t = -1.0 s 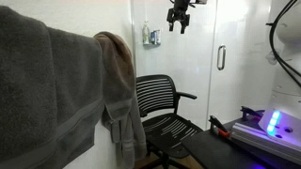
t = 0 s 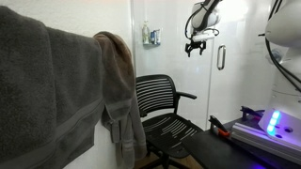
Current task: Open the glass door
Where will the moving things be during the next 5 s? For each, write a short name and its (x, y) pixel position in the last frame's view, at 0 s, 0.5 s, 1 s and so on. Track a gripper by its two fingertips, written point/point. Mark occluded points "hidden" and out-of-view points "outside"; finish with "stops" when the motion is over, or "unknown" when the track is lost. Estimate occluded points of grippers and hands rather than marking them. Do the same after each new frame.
robot gripper: (189, 57)/(201, 55) (191, 55)/(204, 54) (219, 55)/(233, 50) (221, 57)/(234, 53) (218, 62)/(230, 61) (219, 59)/(231, 58) (221, 58)/(233, 57) (220, 54)/(232, 52) (220, 53)/(230, 51) (221, 53)/(227, 52) (223, 51)/(226, 51)

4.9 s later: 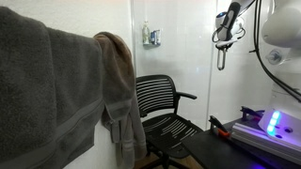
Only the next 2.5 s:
glass shower door: (244, 63) (246, 64) (248, 64) (250, 65) (252, 65) (253, 66)
robot gripper: (222, 52)/(225, 51) (230, 50)/(233, 50) (234, 49)/(238, 49) (238, 49)/(242, 48) (242, 48)/(246, 47) (246, 48)/(249, 47)

